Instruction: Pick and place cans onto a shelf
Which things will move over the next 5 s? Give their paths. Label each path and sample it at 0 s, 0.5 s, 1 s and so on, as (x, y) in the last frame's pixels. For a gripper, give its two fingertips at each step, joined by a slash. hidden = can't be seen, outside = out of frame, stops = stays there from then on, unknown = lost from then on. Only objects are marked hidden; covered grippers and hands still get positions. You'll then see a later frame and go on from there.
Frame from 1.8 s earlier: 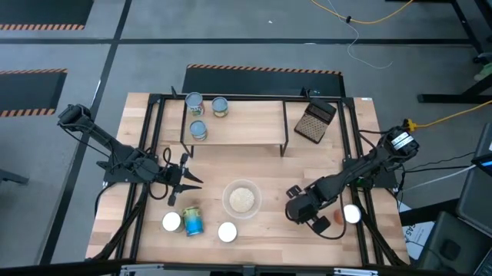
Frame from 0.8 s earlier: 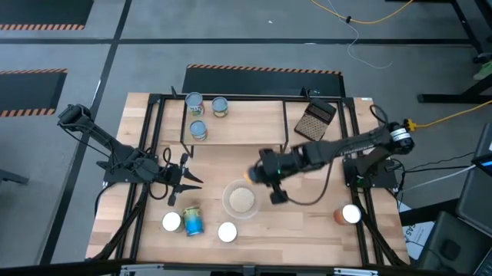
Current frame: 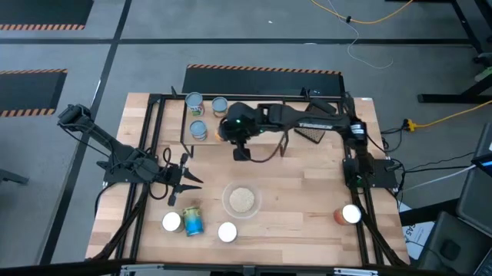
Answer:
robot's right gripper: (225, 140)/(225, 140) (225, 135)/(225, 135) (227, 136)/(227, 136) (225, 137)/(225, 136) (225, 137)/(225, 136) (223, 136)/(223, 134) (225, 135)/(224, 133) (239, 162)/(239, 160) (248, 181)/(247, 179) (265, 186)/(264, 184) (279, 187)/(279, 185)

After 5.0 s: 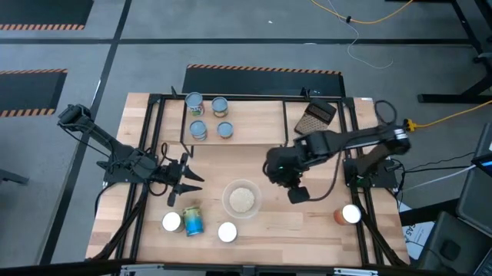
robot's right gripper: (279, 187)/(279, 185) (269, 193)/(268, 191) (257, 196)/(255, 191) (251, 227)/(246, 218) (236, 241)/(230, 231) (236, 241)/(231, 233) (236, 244)/(231, 236) (236, 243)/(232, 237) (235, 239)/(234, 238) (234, 239)/(234, 238) (229, 239)/(229, 239)

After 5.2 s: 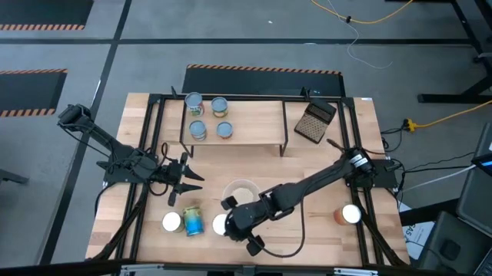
pale can with silver lid: (223, 224) (223, 211) (232, 176) (250, 143) (261, 126) (267, 113) (269, 104) (270, 102) (269, 98) (268, 97) (269, 102)
robot's right gripper: (225, 235)/(225, 235) (224, 224)/(224, 224) (234, 188)/(234, 188) (251, 153)/(251, 153) (269, 134)/(269, 134) (267, 115)/(267, 115) (269, 107)/(269, 107) (271, 107)/(271, 106) (273, 105)/(272, 104) stops

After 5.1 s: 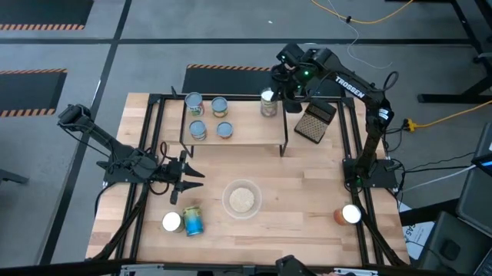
robot's left gripper: (205, 177)/(204, 185) (205, 178)/(204, 184) (205, 177)/(204, 185) (205, 178)/(204, 185) (205, 177)/(204, 184) (197, 182)/(196, 188) (188, 189)/(187, 194) (187, 192)/(186, 197) (185, 201)/(183, 206) (187, 205)/(186, 211) (188, 207)/(186, 213)
robot's right gripper: (272, 101)/(272, 101) (273, 102)/(273, 102) (274, 104)/(273, 103) (274, 106)/(273, 103) (272, 136)/(270, 133) (267, 177)/(264, 175) (236, 205)/(233, 202) (217, 227)/(214, 224) (211, 234)/(209, 231) stops

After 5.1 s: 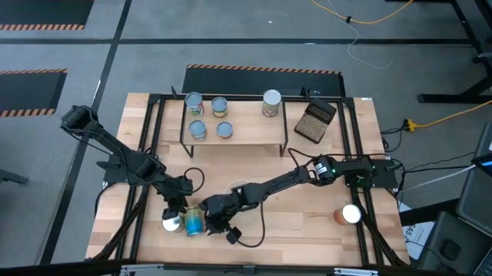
blue and green can: (193, 221) (193, 221) (193, 221) (193, 220) (192, 220) (192, 219) (193, 221) (192, 221) (194, 218) (200, 212) (197, 193)
robot's left gripper: (188, 207)/(186, 213) (188, 207)/(186, 213) (188, 207)/(187, 213) (188, 207)/(187, 213) (187, 208)/(185, 214) (187, 209)/(186, 214) (186, 211)/(186, 212) (186, 211)/(186, 212) (187, 210)/(187, 210) (190, 208)/(190, 208) (187, 193)/(187, 193)
robot's right gripper: (208, 235)/(206, 232) (206, 233)/(204, 231) (207, 240)/(205, 237) (205, 238)/(203, 235) (204, 234)/(202, 231) (204, 234)/(202, 231) (204, 234)/(202, 231) (205, 234)/(203, 231) (206, 232)/(204, 229) (217, 227)/(215, 223) (228, 204)/(226, 200)

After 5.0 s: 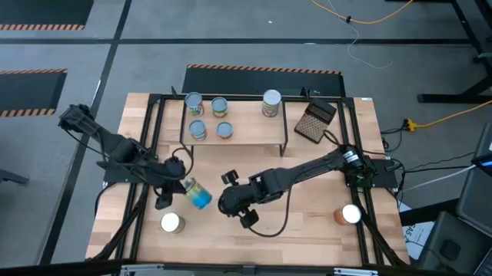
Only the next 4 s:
blue and green can: (197, 193) (188, 184) hidden hidden hidden hidden hidden hidden hidden
robot's left gripper: (187, 193)/(187, 193) (177, 181)/(177, 181) (180, 182)/(180, 182) (181, 183)/(181, 183) (186, 179)/(186, 179) (191, 172)/(191, 172) (193, 169)/(195, 172) (195, 167)/(197, 170) (190, 172)/(190, 176)
robot's right gripper: (228, 204)/(226, 200) (222, 203)/(221, 200) (221, 201)/(219, 198) (221, 201)/(219, 197) (221, 201)/(219, 197) (221, 201)/(219, 197) (222, 201)/(220, 197) (241, 190)/(240, 186) (265, 191)/(264, 187)

